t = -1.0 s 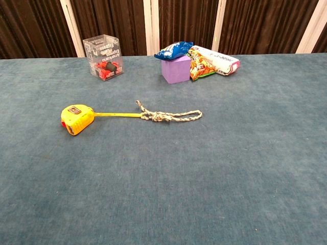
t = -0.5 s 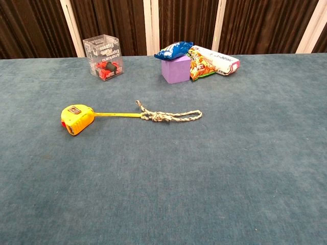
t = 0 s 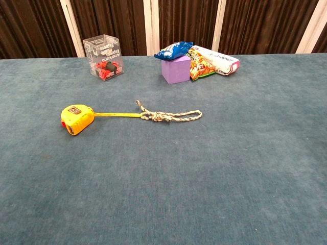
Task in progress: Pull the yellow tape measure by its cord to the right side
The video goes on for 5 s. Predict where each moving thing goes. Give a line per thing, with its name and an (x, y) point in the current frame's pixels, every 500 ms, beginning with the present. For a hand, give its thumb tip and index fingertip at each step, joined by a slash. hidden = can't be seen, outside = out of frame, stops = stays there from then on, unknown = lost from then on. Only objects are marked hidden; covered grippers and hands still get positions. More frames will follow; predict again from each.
yellow tape measure: (78, 119) (78, 119) (78, 119) (78, 119) (78, 119) (78, 119) (78, 119) (78, 119) (81, 119) (117, 119) (184, 118)
knotted beige cord: (168, 116) (168, 116) (168, 116) (168, 116) (168, 116) (168, 116) (168, 116) (169, 116) (173, 106) (211, 91) (273, 74)
five-fingered robot hand: outside (254, 89)/(237, 53) (207, 107)/(200, 89) (198, 116)/(194, 105) (193, 121)/(192, 114) (190, 121)/(190, 116) (190, 122)/(190, 118) (190, 121)/(191, 120) (201, 107)/(201, 104) (240, 85)/(240, 82) (311, 60)/(309, 56)

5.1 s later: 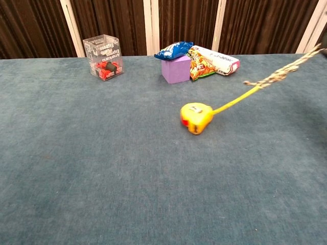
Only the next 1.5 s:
yellow tape measure: (197, 117) (277, 112) (306, 110) (306, 110)
knotted beige cord: (285, 70) (324, 72) hidden hidden

